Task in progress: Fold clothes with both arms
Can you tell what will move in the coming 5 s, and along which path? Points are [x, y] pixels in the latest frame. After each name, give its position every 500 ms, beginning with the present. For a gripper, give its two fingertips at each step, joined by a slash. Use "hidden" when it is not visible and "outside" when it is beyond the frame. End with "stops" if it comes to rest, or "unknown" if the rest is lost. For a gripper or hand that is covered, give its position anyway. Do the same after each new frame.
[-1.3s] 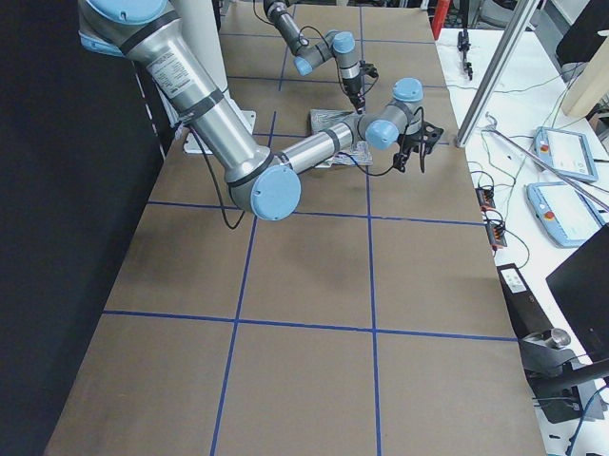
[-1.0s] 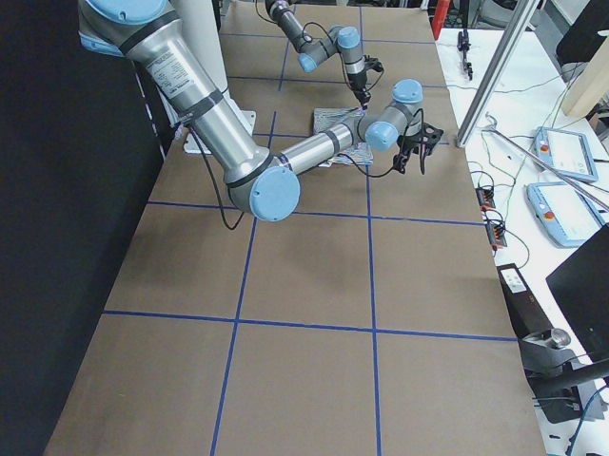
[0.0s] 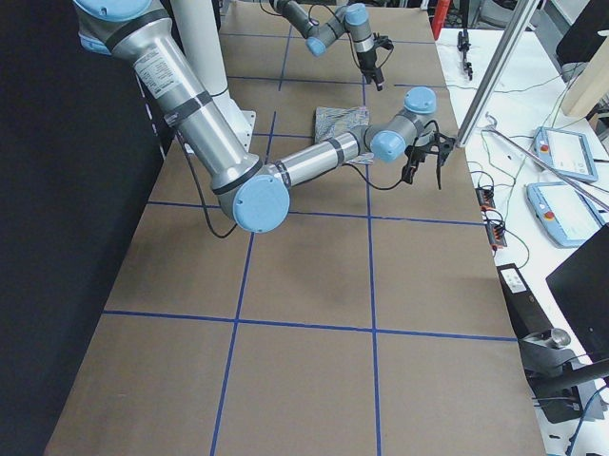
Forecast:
robot's left gripper: [370, 83]/[379, 90] [370, 36]/[374, 44] outside/[363, 4] outside outside/[341, 4] outside stops
robot's right gripper: [421, 164]/[410, 184] [417, 200]/[410, 226] [380, 269]/[382, 302] [347, 269]/[351, 304] [345, 278]/[350, 313] [347, 290]/[350, 326] [350, 288]/[352, 323] [347, 291]/[350, 326] stops

